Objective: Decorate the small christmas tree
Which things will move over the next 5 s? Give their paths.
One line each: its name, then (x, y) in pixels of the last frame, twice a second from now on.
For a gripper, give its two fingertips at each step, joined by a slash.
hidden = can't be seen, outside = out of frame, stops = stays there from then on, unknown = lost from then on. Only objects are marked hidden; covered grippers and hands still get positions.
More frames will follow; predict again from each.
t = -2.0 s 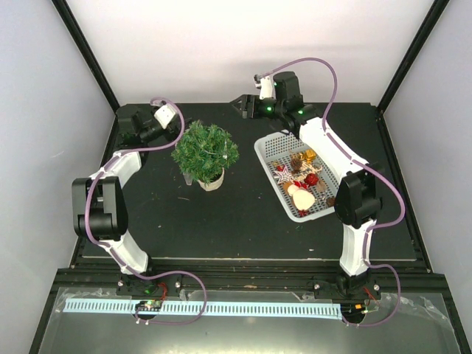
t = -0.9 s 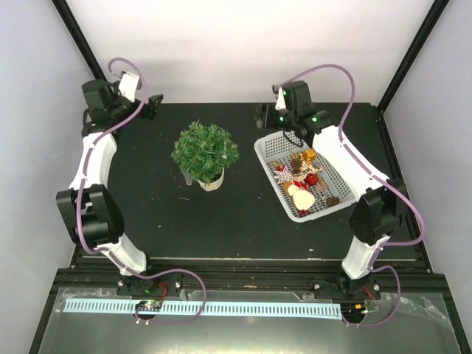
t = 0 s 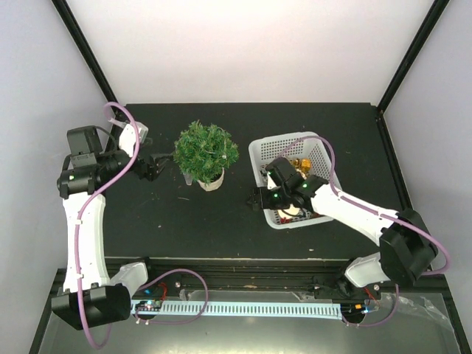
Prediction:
robot's left gripper: (152, 141)/(172, 157) (156, 144)/(174, 160) (158, 148)/(175, 163) (159, 151)/(176, 166) (159, 153)/(176, 169) stops
robot's right gripper: (247, 202)/(267, 202) (268, 182)/(291, 184) (266, 178)/(287, 180) (265, 181)/(284, 181) (273, 178)/(288, 179) (281, 178)/(285, 178) (292, 174)/(292, 174) (290, 164)/(304, 166) (285, 170)/(297, 172) (287, 168)/(294, 169) (287, 160)/(298, 161)

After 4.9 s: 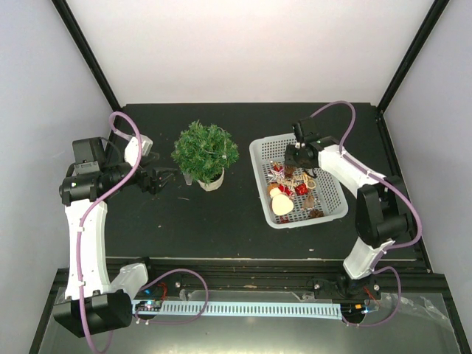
brown pine cone: (289, 170) (288, 173) (288, 173) (287, 165) hidden (252, 135) (231, 134) (221, 140) stops
robot's right gripper: (287, 159)/(298, 161) (286, 165)/(295, 167) (288, 167)/(292, 168) (289, 164)/(292, 165) (281, 156)/(284, 157) (256, 135)/(259, 134) (233, 137)/(235, 137) (223, 143)/(226, 143) (218, 145)/(221, 144) (215, 144)/(224, 142) (243, 141)/(263, 140)

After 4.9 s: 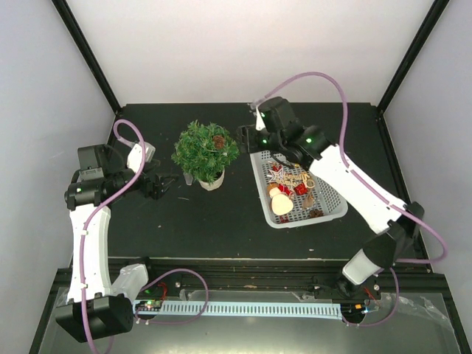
red gift box ornament: (301, 189) hidden hidden hidden hidden (221, 137) (196, 137) (189, 148) (188, 161) (188, 167) (188, 166)
robot's left gripper: (160, 163)/(177, 177) (159, 162)/(177, 176) (160, 163)/(177, 177) (160, 163)/(177, 177) (159, 163)/(177, 177) (145, 160)/(167, 169) (150, 158)/(167, 168) (170, 150)/(173, 162) (184, 164)/(185, 184) (187, 170)/(189, 186) (187, 168)/(188, 174)
robot's right gripper: (235, 136)/(255, 134) (288, 190)/(306, 193) (291, 187)/(309, 191) (292, 187)/(303, 190) (296, 183)/(304, 184) (231, 140)/(240, 138) (192, 139)/(200, 135) (187, 153)/(194, 150) (186, 163)/(191, 160) (187, 168)/(192, 166) (186, 167)/(191, 165)

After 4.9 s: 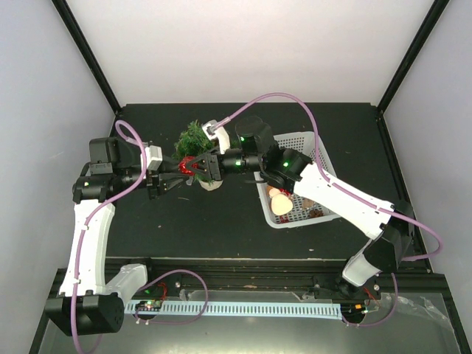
red gift box ornament: (187, 166) (189, 165) (184, 151) (180, 133) (185, 135) (191, 140) (192, 143) stops
robot's left gripper: (187, 166)/(189, 176) (188, 170)/(188, 170) (183, 159)/(184, 159) (177, 136)/(177, 136) (183, 140)/(183, 140) (188, 146)/(189, 146) (192, 150)/(193, 151) (185, 146)/(194, 155) (177, 142)/(190, 156) (172, 148)/(187, 162) (181, 167)/(193, 181)
robot's right gripper: (186, 167)/(191, 165) (185, 168)/(193, 164) (217, 145)/(232, 138) (224, 153)/(240, 149) (226, 154)/(242, 150) (227, 156)/(242, 152) (227, 155)/(242, 151) (227, 156)/(242, 152) (227, 156)/(242, 152) (233, 150)/(249, 149) (227, 130)/(241, 134)

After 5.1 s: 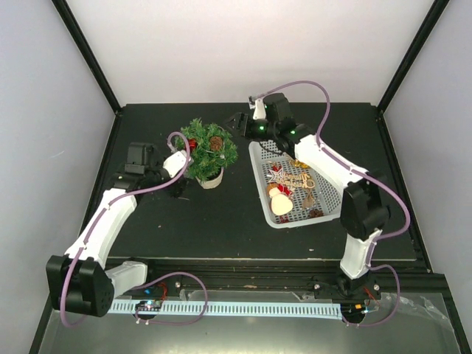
small potted christmas tree: (206, 152) (204, 154) (199, 158) (202, 161) stops
brown pine cone: (215, 143) (211, 147) (199, 157) (194, 161) stops
red gift box ornament: (190, 145) (188, 144) (183, 142) (195, 139) (199, 139) stops
gold gift box ornament: (304, 163) (304, 163) (304, 163) (304, 163) (304, 163) (304, 163) hidden (302, 163) hidden (301, 161) (278, 135)
small gold bell: (296, 162) (296, 162) hidden (296, 162) (296, 162) (296, 162) hidden (296, 164) hidden (297, 164) (267, 157)
robot's left gripper: (183, 168)/(195, 182) (177, 163)/(190, 177) (165, 156)/(180, 169) (162, 149)/(177, 161) (154, 147)/(171, 158) (148, 151)/(169, 164) (160, 170)/(178, 183) stops
robot's right gripper: (224, 125)/(237, 130) (217, 126)/(226, 133) (213, 145)/(219, 153) (202, 169)/(207, 174) (214, 162)/(226, 161) (271, 144)/(291, 149) (291, 157)/(310, 163) (296, 158)/(312, 165) (300, 162)/(308, 165) (302, 158)/(309, 161) (272, 141)/(280, 142)

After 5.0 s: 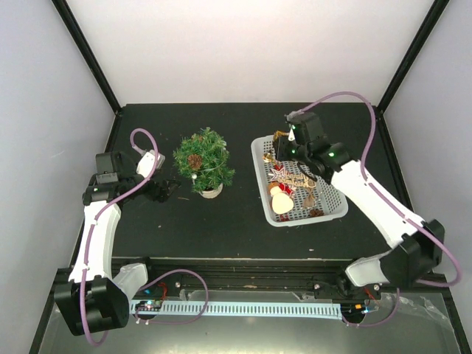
gold gift box ornament: (280, 136) (248, 122) (228, 130) (213, 137) (211, 142) (210, 145) stops
small gold bell: (268, 157) (255, 165) (250, 193) (246, 213) (244, 207) (241, 203) (234, 203) stops
robot's right gripper: (275, 144)/(283, 144) (242, 129)/(249, 128) (234, 134)/(241, 133) (210, 148)/(216, 146) (208, 153)/(214, 151) (206, 154)/(213, 152) (205, 155)/(215, 152) (207, 153)/(217, 149) (210, 151)/(216, 149) (207, 150)/(214, 148) (207, 153)/(213, 151)

